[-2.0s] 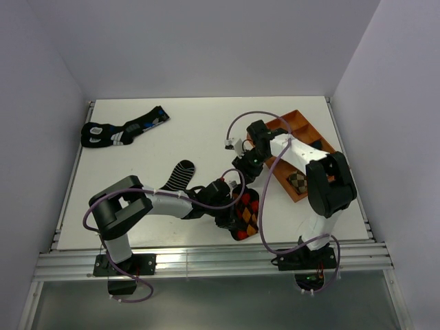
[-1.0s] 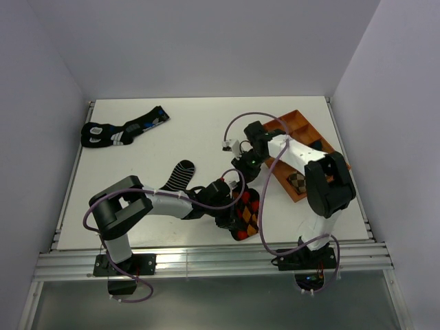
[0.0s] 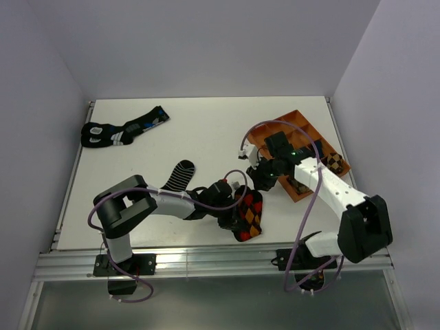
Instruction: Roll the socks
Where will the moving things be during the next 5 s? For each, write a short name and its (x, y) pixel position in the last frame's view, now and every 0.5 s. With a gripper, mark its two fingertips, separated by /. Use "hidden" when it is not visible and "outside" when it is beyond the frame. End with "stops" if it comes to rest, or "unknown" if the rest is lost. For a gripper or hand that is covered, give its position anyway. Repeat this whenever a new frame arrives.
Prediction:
robot's right gripper: (255, 188)/(258, 184) (254, 197)/(258, 191) (246, 191)/(251, 186) (245, 188)/(246, 187) (247, 184)/(247, 184) (253, 187)/(253, 186) (256, 191)/(256, 191) (255, 188)/(255, 188) (252, 183)/(252, 183) (251, 182)/(254, 179) (251, 178)/(257, 171)

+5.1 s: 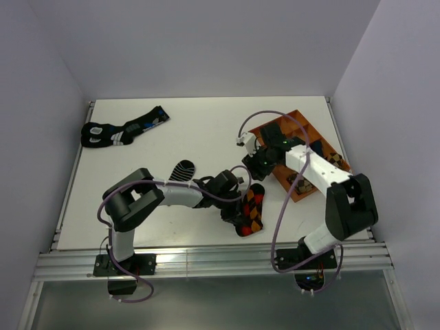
red and orange argyle sock: (251, 210) (251, 210) (252, 210) (252, 210) (251, 210) (251, 210) (248, 208) (246, 206) (245, 204) stops
robot's left gripper: (247, 226)/(247, 226) (246, 225)/(246, 225) (246, 224)/(246, 224) (246, 224)/(246, 224) (246, 224)/(246, 224) (246, 224)/(246, 224) (242, 222)/(245, 221) (233, 196)/(239, 194) (238, 187)/(246, 186) (245, 186)/(252, 186) (246, 187)/(249, 188)
robot's right gripper: (253, 178)/(258, 171) (264, 203)/(264, 192) (260, 229)/(256, 216) (252, 228)/(248, 215) (252, 230)/(248, 217) (251, 234)/(247, 221) (249, 228)/(247, 221) (245, 224)/(244, 218) (244, 223)/(243, 217) stops

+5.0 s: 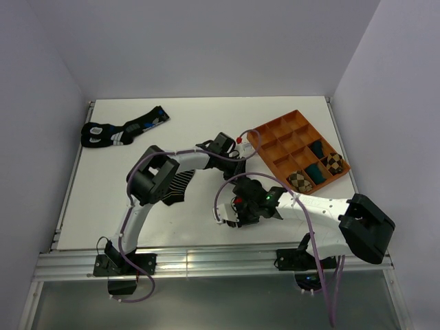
red and orange argyle sock: (243, 201) (238, 200) (225, 193) (224, 193) (225, 196) (227, 197) (227, 197) (227, 197) (228, 197) stops
robot's left gripper: (247, 188)/(248, 189) (233, 185)/(233, 185) (215, 176)/(215, 176) (212, 175)/(213, 175) (200, 178)/(205, 176) (207, 201)/(212, 201) (214, 199)/(220, 202) (220, 197)/(226, 201) (223, 202)/(226, 205) (229, 205)/(229, 205) (229, 202)/(229, 202)
robot's right gripper: (242, 221)/(240, 216) (241, 220)/(240, 215) (228, 206)/(227, 201) (228, 205)/(227, 202) (231, 210)/(230, 208) (230, 209)/(230, 207) (230, 208)/(229, 207) (230, 208)/(229, 207) (230, 208)/(230, 207) (231, 210)/(232, 206) (231, 200)/(232, 193)

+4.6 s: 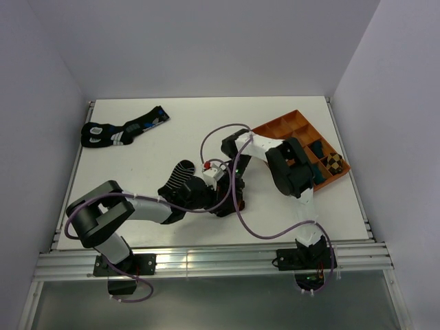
red and orange argyle sock: (230, 197) (231, 195) (233, 194) (233, 193) (233, 193) (234, 194) (233, 194) (233, 195) (237, 197) (241, 198) (243, 200)
robot's left gripper: (229, 204)/(229, 204) (229, 202)/(229, 202) (232, 202)/(232, 202) (232, 201)/(232, 201) (230, 202)/(230, 202) (232, 202)/(232, 202) (231, 202)/(231, 202) (229, 201)/(230, 201) (228, 200)/(231, 199) (223, 196)/(230, 197) (235, 199)/(241, 204)
robot's right gripper: (231, 209)/(232, 204) (230, 195)/(232, 187) (238, 183)/(242, 173) (252, 186)/(255, 175) (255, 205)/(255, 190) (245, 211)/(242, 195) (241, 213)/(238, 199) (238, 205)/(237, 200) (243, 204)/(242, 200) (245, 206)/(244, 204) (245, 207)/(245, 205)

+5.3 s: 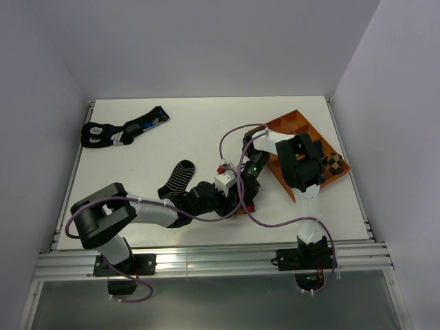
red and orange argyle sock: (243, 200) (247, 200) (250, 200) (252, 199) (252, 199) (250, 202) (247, 205) (244, 206) (244, 206) stops
robot's left gripper: (235, 201)/(241, 206) (241, 203)/(243, 205) (249, 204)/(249, 204) (253, 202)/(253, 202) (252, 202)/(252, 202) (243, 205)/(243, 205) (244, 207)/(244, 207) (243, 207)/(243, 207) (243, 206)/(243, 206) (239, 205)/(241, 205) (229, 201)/(233, 200)
robot's right gripper: (245, 206)/(245, 205) (246, 207)/(246, 205) (251, 206)/(252, 200) (252, 192)/(256, 183) (269, 183)/(274, 173) (272, 200)/(274, 188) (260, 215)/(259, 202) (254, 216)/(252, 203) (251, 216)/(249, 204) (248, 214)/(246, 206) (246, 212)/(244, 206)

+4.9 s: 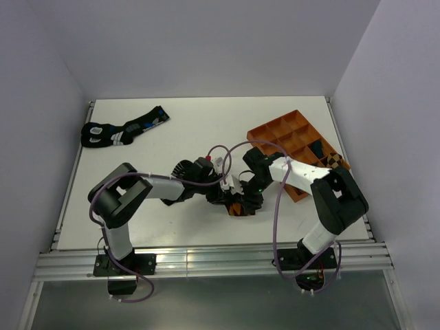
red and orange argyle sock: (241, 206) (241, 206) (242, 206) (244, 208) (245, 209) (247, 209) (249, 209) (251, 209) (254, 210) stops
robot's left gripper: (231, 202)/(235, 201) (223, 197)/(230, 198) (230, 195)/(236, 199) (236, 199)/(241, 204) (235, 204)/(240, 209) (239, 204)/(242, 207) (243, 206)/(243, 206) (248, 204)/(248, 204) (249, 208)/(249, 208) stops
robot's right gripper: (246, 213)/(244, 206) (246, 211)/(244, 206) (247, 212)/(246, 208) (249, 214)/(248, 210) (249, 213)/(248, 210) (250, 213)/(250, 210) (251, 213)/(253, 208) (257, 211)/(260, 202) (259, 209)/(264, 198) (257, 198)/(263, 187) (263, 204)/(267, 189)

